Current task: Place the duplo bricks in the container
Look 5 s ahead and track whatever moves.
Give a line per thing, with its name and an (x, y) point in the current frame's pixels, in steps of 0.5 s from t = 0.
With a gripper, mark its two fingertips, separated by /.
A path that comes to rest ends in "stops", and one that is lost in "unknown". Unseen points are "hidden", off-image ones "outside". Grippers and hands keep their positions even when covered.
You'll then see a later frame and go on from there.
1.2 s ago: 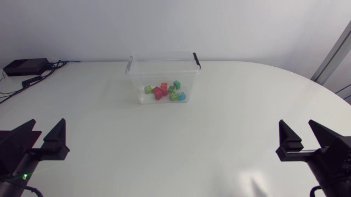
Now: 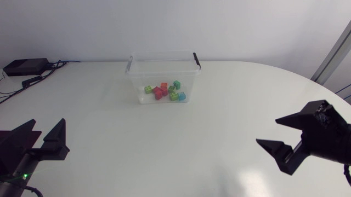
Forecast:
red duplo brick: hidden hidden hidden hidden hidden hidden (214, 93) hidden (185, 82) (183, 84) (181, 87)
lime green duplo brick: (173, 96) (173, 96) (173, 96) (173, 96) (173, 96) (173, 96) (173, 96) (173, 96) (173, 96) (170, 97) (166, 97)
right gripper: (256, 140)/(275, 120) outside outside outside outside outside (207, 91)/(211, 83) (188, 60)/(191, 55) (182, 70)/(191, 57) (218, 68)/(237, 57) (254, 66)/(283, 58)

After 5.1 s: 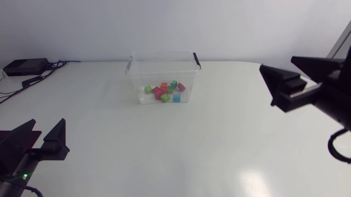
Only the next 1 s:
right gripper: (261, 65)/(292, 58) (270, 94)/(300, 90) (277, 117)/(307, 115)

